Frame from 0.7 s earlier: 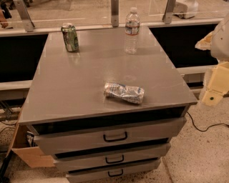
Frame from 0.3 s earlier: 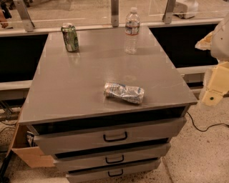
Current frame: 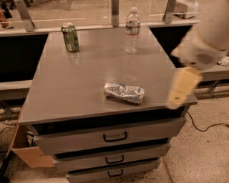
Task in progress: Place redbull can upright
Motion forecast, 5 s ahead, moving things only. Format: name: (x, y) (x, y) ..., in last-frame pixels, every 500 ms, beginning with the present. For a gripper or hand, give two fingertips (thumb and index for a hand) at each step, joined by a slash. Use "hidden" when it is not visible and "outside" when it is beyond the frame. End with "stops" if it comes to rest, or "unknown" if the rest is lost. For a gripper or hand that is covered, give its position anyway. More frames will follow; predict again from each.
dented silver and blue Red Bull can: (124, 93) (124, 93) (124, 93) (124, 93) (124, 93) (125, 90) (126, 86) (127, 76) (126, 70) stops
robot gripper with yellow fingers: (172, 107)/(172, 54) (142, 106)/(148, 61) (123, 105)/(132, 65) (113, 104)/(122, 68) (108, 104)/(118, 73) (109, 96)/(114, 80) (109, 89)/(114, 75) (110, 77)/(115, 64) (111, 68)/(116, 55) (113, 64)/(119, 51) (116, 64)/(121, 52)
human hand: (8, 24)/(4, 28) (7, 24)/(4, 28) (7, 24)/(3, 28) (7, 24)/(4, 28) (8, 24)/(5, 28) (6, 25)/(4, 28) (6, 25)/(4, 28) (9, 21)/(7, 24) (7, 19)/(5, 22) (5, 18)/(3, 20) (7, 14)/(5, 16)

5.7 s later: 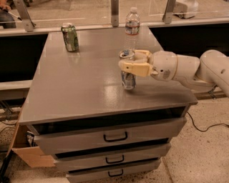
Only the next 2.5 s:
dented silver and blue Red Bull can: (128, 70) (129, 72) (130, 74) stops
robot gripper with yellow fingers: (120, 64)/(125, 53) (122, 68)/(126, 56) (123, 71)/(128, 60) (130, 83)/(132, 57) (147, 90)/(147, 54) (162, 93)/(162, 52)

